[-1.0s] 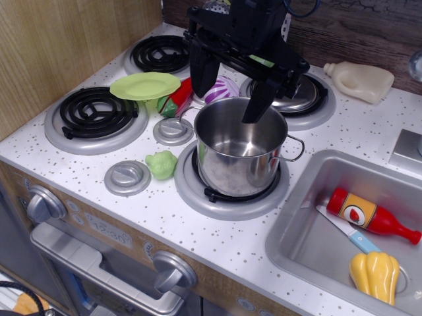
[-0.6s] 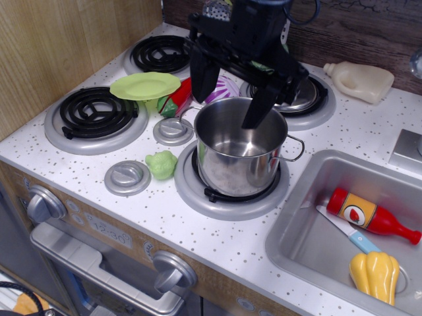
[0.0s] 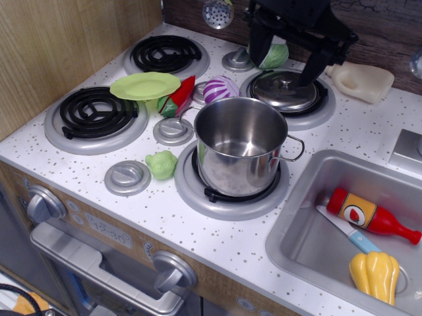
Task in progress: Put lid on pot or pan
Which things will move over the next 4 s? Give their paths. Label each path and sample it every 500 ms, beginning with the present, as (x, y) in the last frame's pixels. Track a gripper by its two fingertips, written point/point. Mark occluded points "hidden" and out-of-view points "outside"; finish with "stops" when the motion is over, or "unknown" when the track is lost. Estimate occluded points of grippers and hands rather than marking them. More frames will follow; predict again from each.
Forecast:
steel pot lid: (285, 91) (285, 91) (285, 91) (285, 90) (285, 90) (285, 94) (264, 101) (271, 61) (251, 44)
black gripper: (256, 65)/(303, 86) (278, 74)/(322, 92) (273, 80)/(315, 93) (273, 82)/(307, 92) (276, 82)/(298, 88) (277, 87)/(293, 91) (260, 88)/(276, 94) (265, 51)/(283, 57) (246, 36)/(263, 41)

